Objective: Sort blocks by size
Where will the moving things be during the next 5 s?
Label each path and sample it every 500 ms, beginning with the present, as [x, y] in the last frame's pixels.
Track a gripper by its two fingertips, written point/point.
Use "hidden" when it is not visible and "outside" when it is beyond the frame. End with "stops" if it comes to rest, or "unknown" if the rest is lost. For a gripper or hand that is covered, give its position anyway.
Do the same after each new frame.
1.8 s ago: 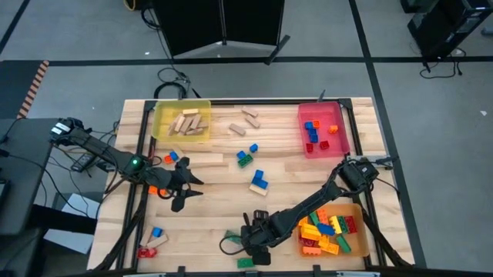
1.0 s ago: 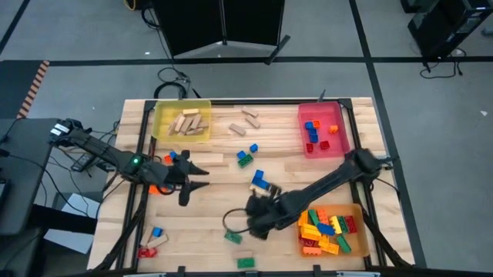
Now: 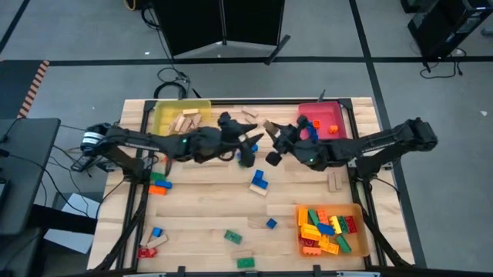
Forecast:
wooden block: [270, 128] [268, 129] hidden hidden hidden hidden [206, 118] stops
robot's left gripper: [257, 126]/[263, 134] [260, 117]/[266, 123] [267, 121]/[268, 123] [251, 107]/[253, 109] [204, 97]/[206, 98] [195, 113]/[198, 113] [195, 115]/[203, 117] [191, 107]/[198, 111] [185, 102]/[192, 108] stops
robot's right gripper: [267, 129]/[272, 124] [265, 131]/[268, 125] [263, 132]/[266, 126] [264, 132]/[275, 118] [263, 138]/[275, 123] [254, 128]/[266, 116] [245, 145]/[257, 137] [247, 150]/[259, 143] [248, 149]/[259, 144] [250, 151]/[256, 147] [261, 144]/[266, 140]

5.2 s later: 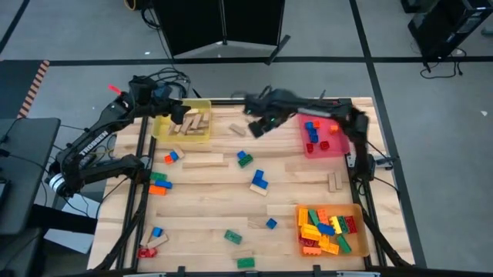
robot's left gripper: [183, 103]/[191, 108] [185, 105]/[191, 114] [191, 107]/[197, 117] [200, 120]/[207, 130] [207, 136]/[214, 146] [174, 146]/[184, 151] [166, 152]/[177, 156] [163, 154]/[178, 163] [167, 151]/[180, 161] [166, 154]/[180, 162] [171, 154]/[181, 161]
robot's right gripper: [268, 128]/[274, 125] [306, 122]/[313, 121] [318, 145]/[325, 145] [317, 144]/[330, 142] [319, 137]/[333, 134] [319, 136]/[333, 133] [317, 134]/[330, 131] stops

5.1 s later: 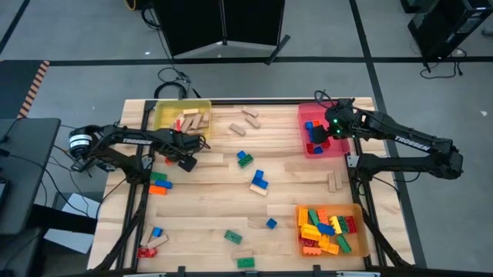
small blue brick: hidden hidden hidden hidden [250, 119] [260, 124] [263, 126] [267, 127] [274, 121] [288, 105] [298, 117]
robot's left gripper: [172, 155]/[181, 161] [175, 159]/[181, 163] [187, 161]/[193, 165] [228, 136]/[234, 140] [251, 116]/[254, 118] [267, 126]/[268, 127] [272, 129]/[274, 129] [272, 129]/[274, 130] [270, 121]/[271, 124] [256, 90]/[256, 95] [246, 81]/[246, 88]
robot's right gripper: [314, 133]/[327, 129] [314, 132]/[326, 129] [310, 130]/[320, 126] [307, 126]/[311, 117] [279, 132]/[283, 117] [261, 135]/[266, 116] [261, 135]/[265, 122] [262, 131]/[264, 125] [264, 128]/[266, 121] [283, 107]/[287, 103] [306, 115]/[310, 114]

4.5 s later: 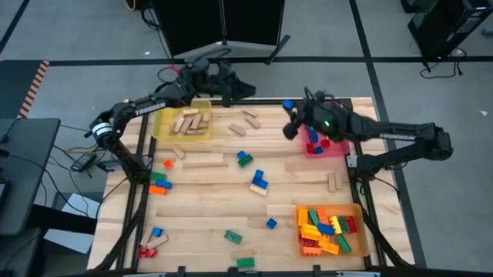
small blue brick: [288, 105] [298, 117] [309, 129] [315, 137] stops
robot's left gripper: [256, 90]/[256, 95] [246, 81]/[246, 88] [216, 77]/[219, 83] [206, 99]/[208, 104] [202, 101]/[204, 105] [200, 95]/[203, 99] [200, 95]/[203, 99] [200, 95]/[203, 99] [200, 95]/[203, 99] [200, 95]/[203, 99] [219, 103]/[221, 108]
robot's right gripper: [283, 107]/[287, 103] [306, 115]/[310, 114] [315, 136]/[322, 136] [315, 137]/[328, 137] [319, 149]/[332, 151] [320, 172]/[333, 171] [323, 185]/[335, 186] [321, 188]/[333, 189] [320, 187]/[330, 189] [317, 185]/[322, 185] [300, 171]/[304, 167]

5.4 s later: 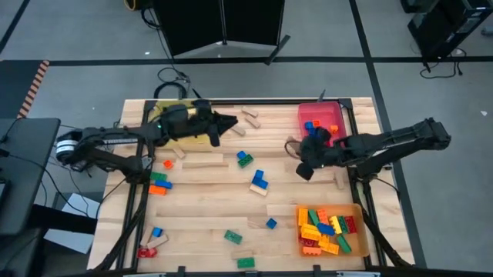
wooden block: [293, 144] [280, 129] [284, 130] [286, 130] [284, 131] [282, 132] [282, 132] [282, 132] hidden hidden hidden
robot's left gripper: [236, 118]/[238, 121] [258, 124]/[259, 126] [281, 123]/[284, 125] [280, 123]/[284, 125] [276, 123]/[279, 124] [276, 125]/[279, 126] [274, 127]/[280, 128] [277, 127]/[279, 127] [263, 120]/[265, 121] [228, 99]/[230, 100] [199, 92]/[201, 93]
robot's right gripper: [297, 153]/[300, 148] [281, 137]/[284, 132] [284, 136]/[286, 130] [287, 136]/[290, 130] [284, 139]/[286, 133] [283, 139]/[286, 133] [283, 137]/[286, 131] [283, 138]/[286, 131] [294, 145]/[300, 134] [301, 145]/[309, 137] [300, 142]/[310, 136]

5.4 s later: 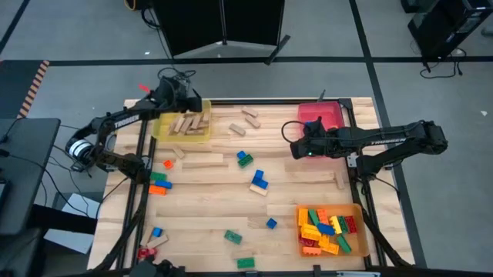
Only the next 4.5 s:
robot's left gripper: [198, 103]/[200, 103] [192, 107]/[196, 107] [186, 106]/[191, 107] [183, 102]/[187, 103] [185, 101]/[189, 103] [188, 109]/[192, 111] [185, 123]/[189, 127] [174, 130]/[177, 134] stops
robot's right gripper: [299, 141]/[309, 137] [296, 138]/[306, 135] [295, 138]/[304, 135] [290, 138]/[299, 135] [269, 135]/[276, 125] [255, 153]/[259, 134] [243, 194]/[245, 176] [222, 241]/[227, 224] [233, 252]/[241, 238] [230, 249]/[237, 235]

